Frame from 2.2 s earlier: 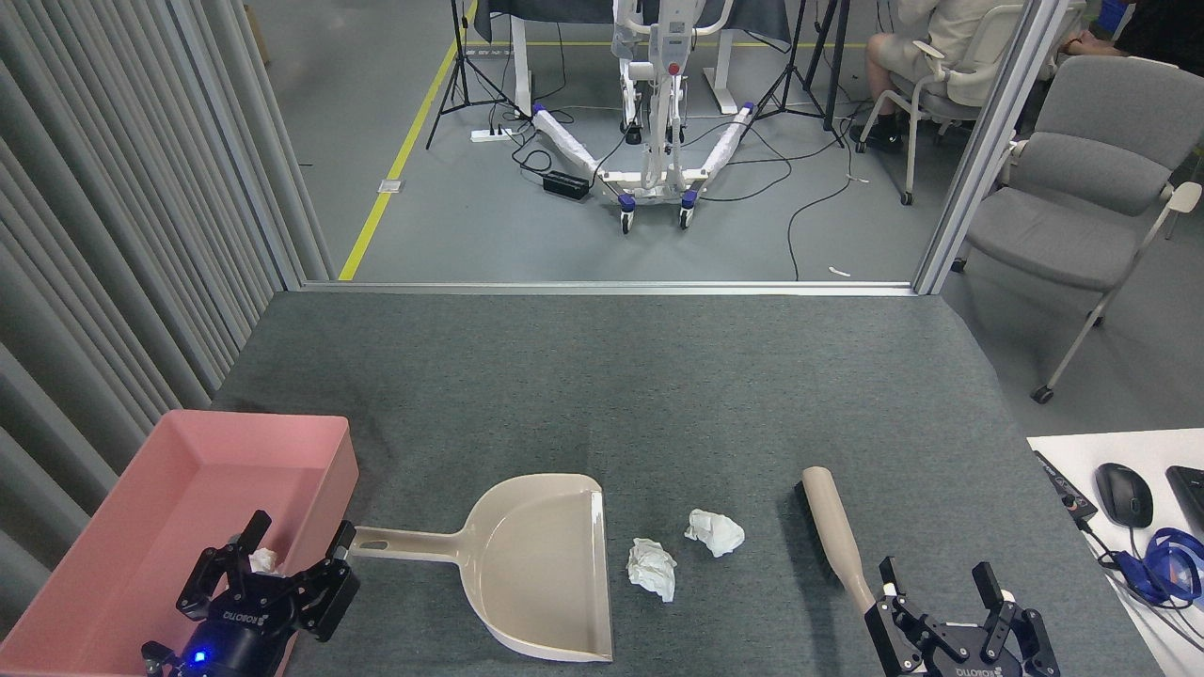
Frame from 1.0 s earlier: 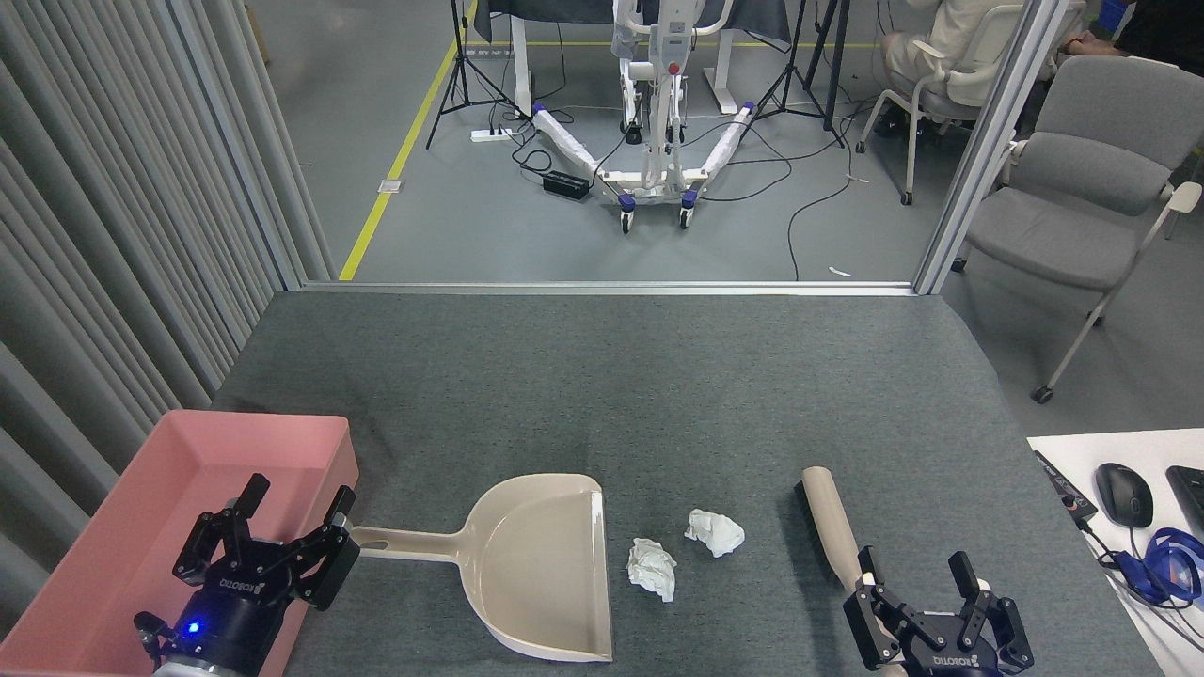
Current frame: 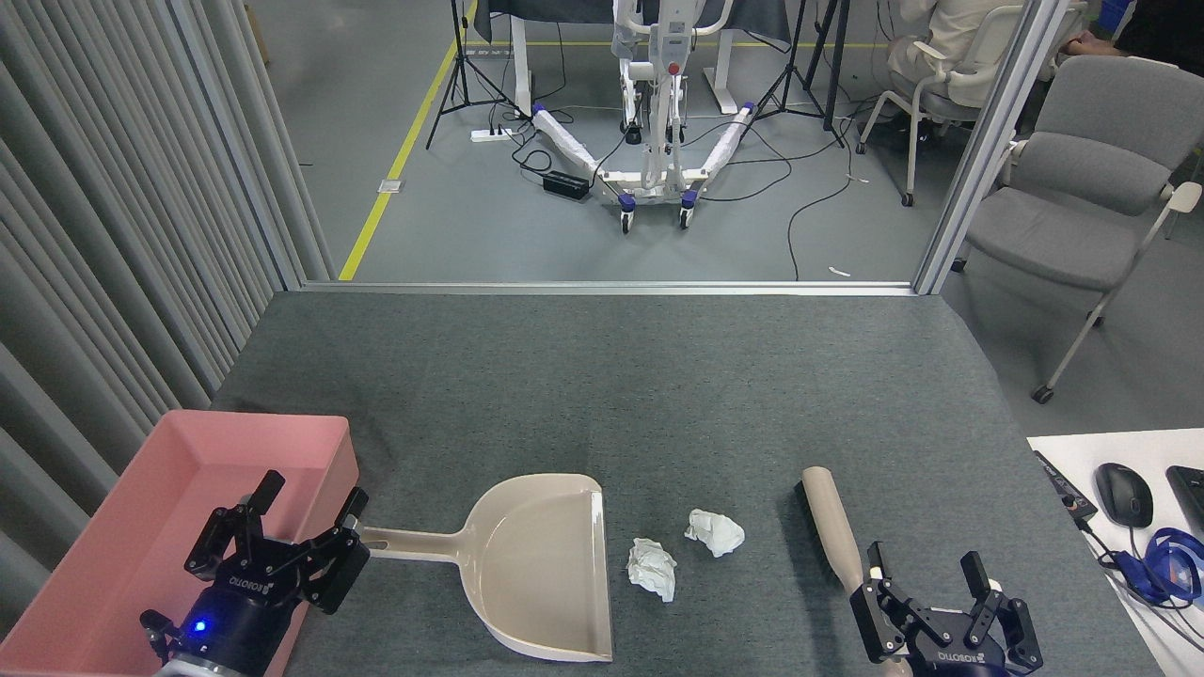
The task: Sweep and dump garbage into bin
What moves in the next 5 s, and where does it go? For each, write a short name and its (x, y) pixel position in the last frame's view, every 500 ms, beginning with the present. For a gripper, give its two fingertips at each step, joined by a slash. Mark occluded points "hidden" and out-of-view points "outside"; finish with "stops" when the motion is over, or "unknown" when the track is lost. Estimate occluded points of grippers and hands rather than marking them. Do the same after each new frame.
beige hand brush: (841, 557) (841, 557) (841, 557) (841, 557) (841, 557) (841, 557) (841, 557) (841, 557) (834, 558) (810, 553) (769, 566)
robot's left gripper: (275, 471)/(352, 484) (276, 474)/(352, 488) (319, 502)/(382, 515) (382, 542)/(424, 540) (377, 574)/(411, 552) (385, 579)/(403, 545) (393, 564)/(408, 529) (388, 556)/(404, 520) (388, 546)/(403, 513) (392, 541)/(403, 514) (394, 534)/(403, 514)
robot's right gripper: (967, 550)/(882, 542) (968, 546)/(881, 538) (956, 551)/(870, 545) (932, 578)/(848, 573) (923, 624)/(841, 617) (917, 643)/(836, 634) (917, 642)/(836, 633) (905, 629)/(833, 621) (869, 618)/(850, 617) (844, 617)/(844, 617) (804, 631)/(804, 631)

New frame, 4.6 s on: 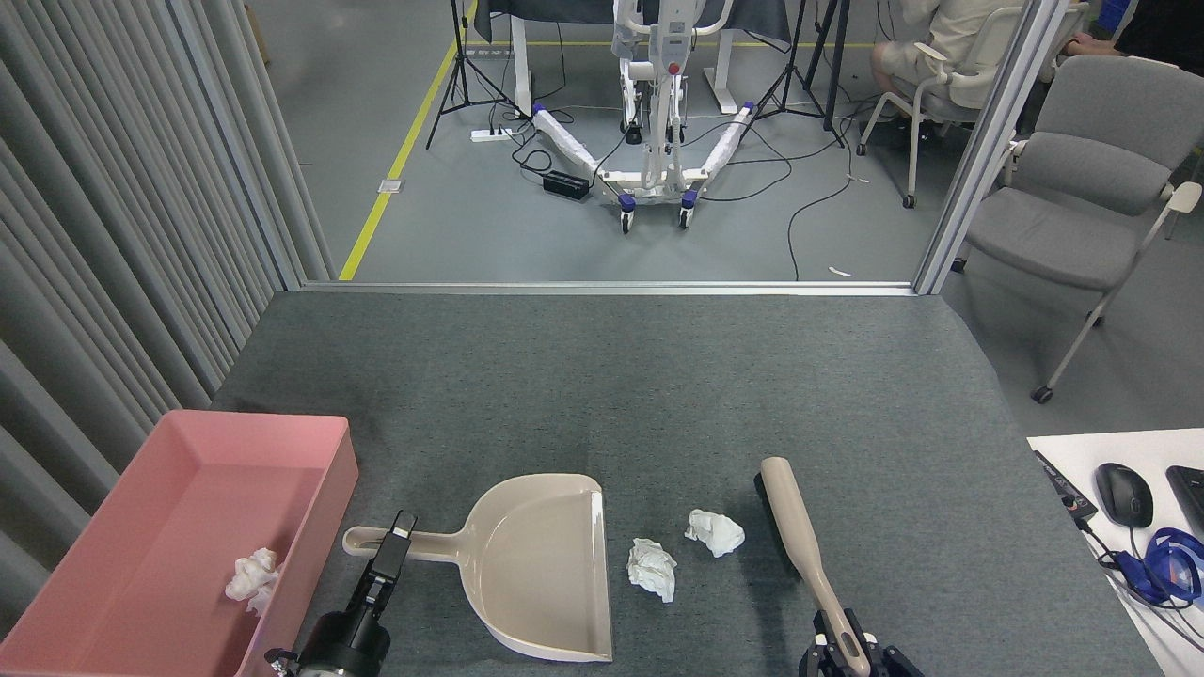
beige dustpan: (519, 562) (519, 562) (523, 562) (522, 561) (518, 551) (496, 508) (391, 472) (263, 441) (174, 469) (110, 522) (72, 530)
beige hand brush: (801, 551) (756, 572) (632, 575) (631, 549) (659, 524) (780, 506) (838, 508) (847, 508) (842, 512) stops
crumpled white paper ball: (651, 568) (651, 568) (565, 594) (548, 597) (532, 591) (513, 552) (406, 521) (278, 494) (188, 523) (127, 577) (100, 588)
crumpled white paper ball: (715, 532) (705, 534) (583, 547) (539, 553) (502, 550) (479, 512) (370, 482) (240, 458) (150, 486) (86, 535) (47, 540)
robot's left gripper: (392, 539)/(403, 514) (395, 534)/(404, 513) (401, 525)/(404, 517) (403, 526)/(405, 521) (397, 518)/(398, 515) (363, 488)/(363, 488) (236, 464)/(236, 464) (87, 446)/(87, 446) outside outside outside
robot's right gripper: (833, 610)/(833, 610) (792, 637)/(792, 637) (665, 636)/(665, 636) (593, 627)/(593, 627) (685, 578)/(685, 578) (815, 561)/(815, 561) (872, 560)/(872, 560) (881, 558)/(881, 558) (875, 563)/(875, 563) stops

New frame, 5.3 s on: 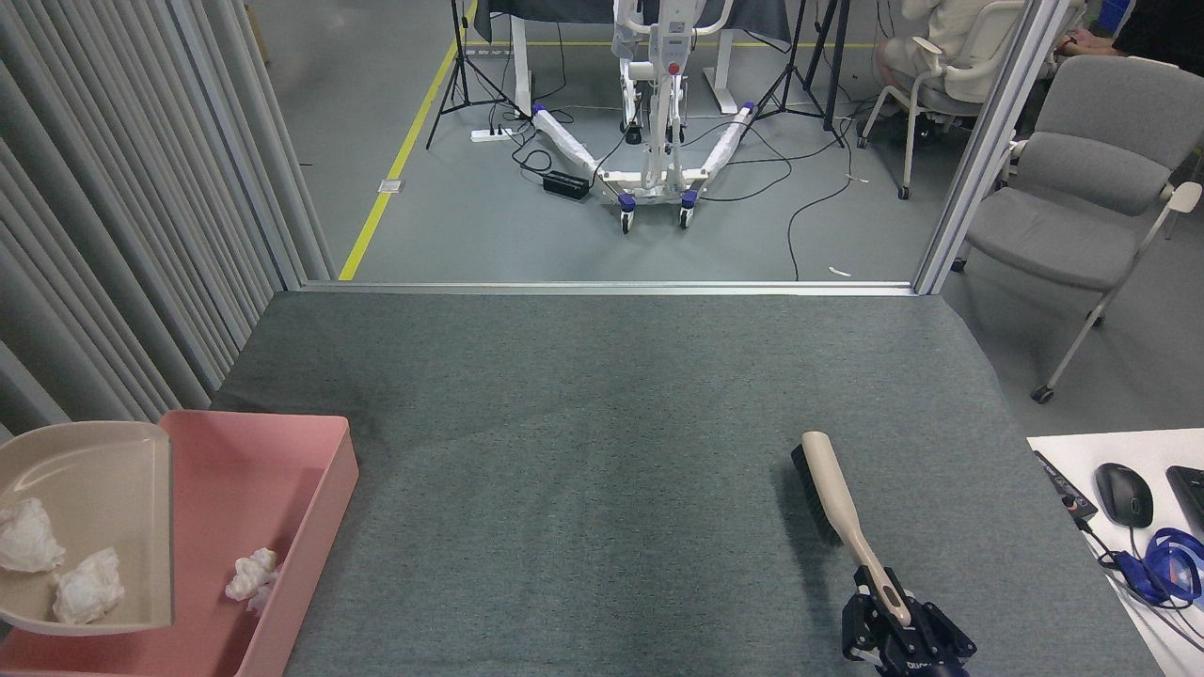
beige dustpan: (53, 527) (39, 487) (113, 450) (320, 446) (514, 500) (550, 523) (554, 535) (559, 545) (556, 551) stops
crumpled white paper ball: (88, 587) (160, 606) (194, 658) stops
crumpled white paper ball: (26, 536) (114, 567) (190, 620) stops
robot's left gripper: outside outside outside (206, 420)/(206, 420) (381, 457)/(381, 457) (423, 488)/(423, 488) (432, 495)/(432, 495) (438, 500)/(438, 500) (432, 532)/(439, 500) (430, 543)/(438, 503) (432, 574)/(440, 534)
robot's right gripper: (880, 570)/(868, 569) (898, 581)/(854, 577) (908, 577)/(852, 571) (932, 565)/(874, 559) (955, 564)/(887, 563) (967, 575)/(897, 572) (970, 582)/(891, 578) (969, 588)/(881, 583) (959, 589)/(872, 584) (959, 587)/(871, 583) (960, 578)/(872, 575)

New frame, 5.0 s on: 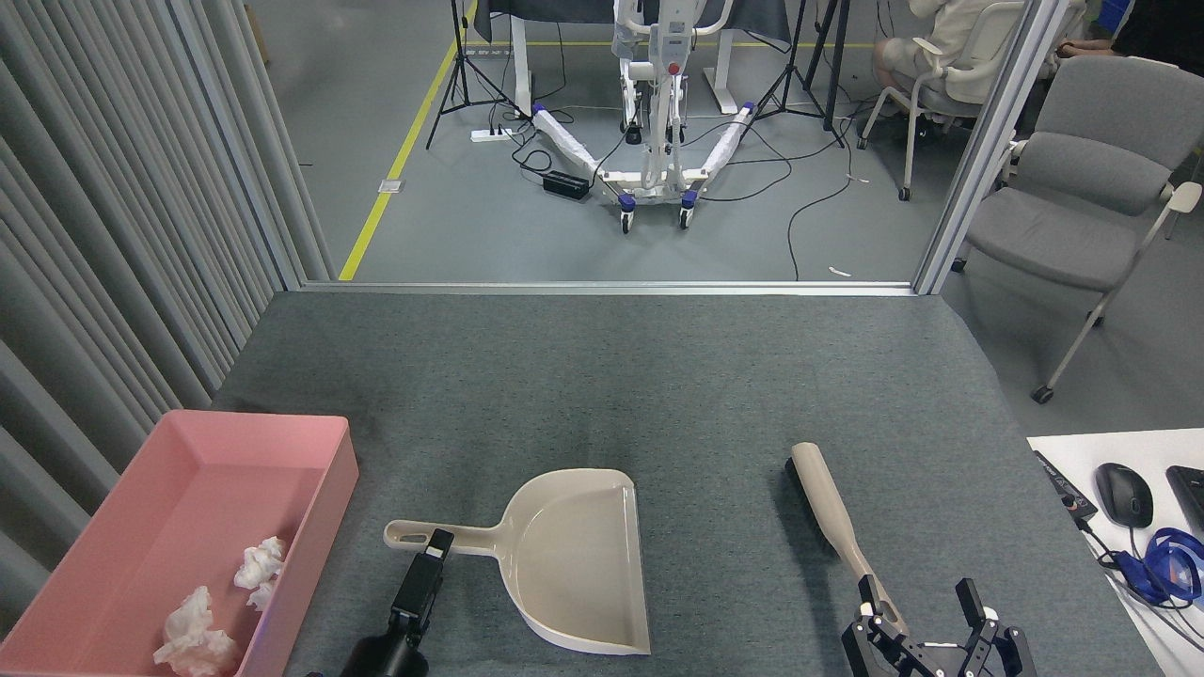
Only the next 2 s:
robot's left gripper: (432, 574)/(440, 533) (401, 583)/(416, 550) (389, 572)/(455, 581) (327, 506)/(401, 515) (244, 509)/(319, 512)
robot's right gripper: (960, 578)/(872, 575) (956, 568)/(867, 567) (972, 562)/(881, 559) (974, 559)/(883, 556) (974, 553)/(885, 547)

